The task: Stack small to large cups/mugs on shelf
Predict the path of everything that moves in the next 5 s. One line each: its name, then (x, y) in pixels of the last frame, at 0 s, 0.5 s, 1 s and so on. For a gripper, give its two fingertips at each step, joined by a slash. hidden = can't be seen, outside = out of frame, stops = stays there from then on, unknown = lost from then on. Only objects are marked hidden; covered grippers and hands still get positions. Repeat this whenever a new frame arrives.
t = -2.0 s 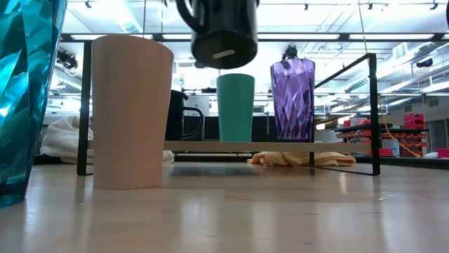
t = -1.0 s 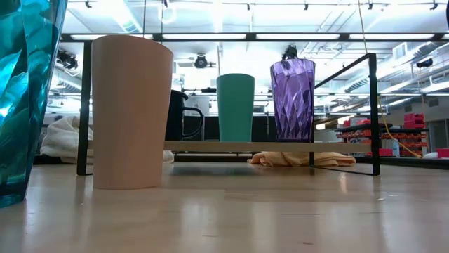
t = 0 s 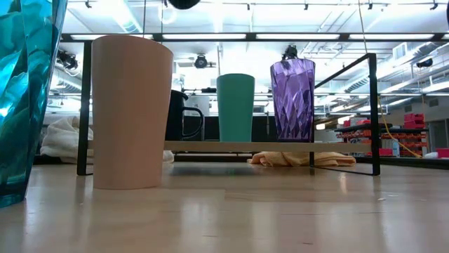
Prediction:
large black enamel mug: (182, 1) (150, 12) (147, 20) (154, 31) (162, 41) (175, 49) (186, 53) (179, 75) (178, 88) (179, 96) (176, 98)
robot's left gripper: outside outside outside (174, 9)/(172, 8) (180, 20)/(178, 19) (194, 28)/(191, 27) (205, 32)/(203, 31) (202, 47)/(200, 46) (195, 71)/(193, 70) (200, 72)/(198, 72) (199, 73)/(198, 73)

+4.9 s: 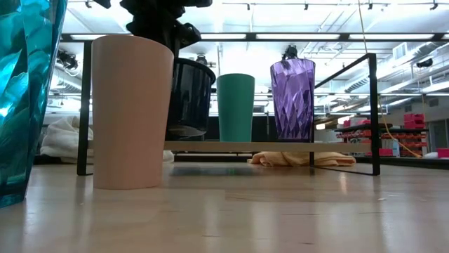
large black enamel mug: (177, 97) (173, 100) (172, 102) (171, 105) (169, 107) (165, 107) (162, 107) stops
robot's left gripper: (199, 73)/(197, 72) (201, 73)/(200, 72) (203, 73)/(202, 72) (194, 91)/(193, 91) (188, 93)/(182, 91) (184, 94)/(177, 91) (175, 95)/(168, 92) (177, 96)/(169, 93) (178, 95)/(168, 90) (193, 66)/(184, 58) (198, 45)/(193, 42)

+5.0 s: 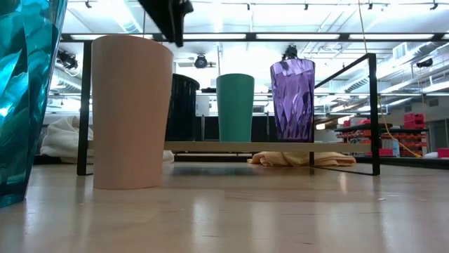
robot's left gripper: (198, 45)/(193, 42) (197, 62)/(196, 60) (180, 88)/(178, 86) (189, 88)/(188, 87) (191, 93)/(190, 92) (198, 93)/(198, 92) (196, 92)/(196, 91) (194, 58)/(193, 56) outside outside outside

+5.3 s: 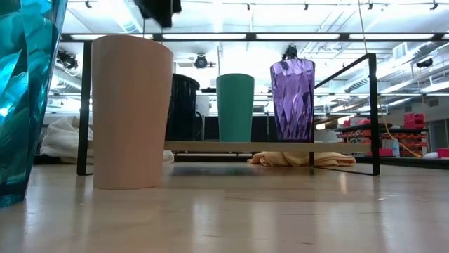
peach plastic cup: (131, 111) (131, 111) (130, 111) (130, 112) (151, 101) (232, 30) (242, 23) (229, 31) (229, 55) (230, 69) (230, 74)
robot's left gripper: (200, 36)/(199, 11) (189, 63)/(186, 46) (196, 61)/(194, 45) (186, 85)/(182, 76) (188, 64)/(188, 63) outside outside (234, 8)/(234, 7) (239, 34)/(239, 34) (239, 48)/(239, 48) (243, 50)/(242, 50)

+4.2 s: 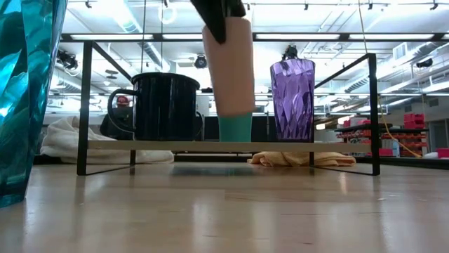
peach plastic cup: (230, 66) (230, 71) (230, 76) (229, 81) (229, 84) (232, 85) (232, 86) (232, 90) (230, 96) stops
robot's left gripper: (240, 44)/(240, 44) (241, 48)/(240, 48) (242, 56)/(241, 56) (239, 56)/(239, 56) (240, 60)/(240, 59) (241, 61)/(241, 61) (242, 61)/(241, 61) (241, 72)/(240, 71) (242, 74)/(240, 72) (243, 75)/(237, 71) (243, 59)/(237, 54)

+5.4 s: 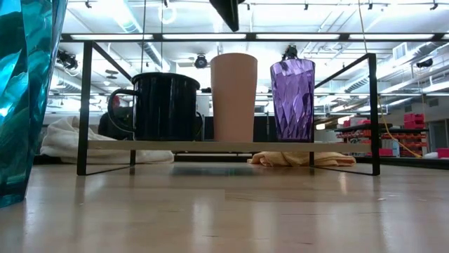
robot's left gripper: (251, 29)/(247, 22) outside outside outside outside outside outside outside outside outside outside

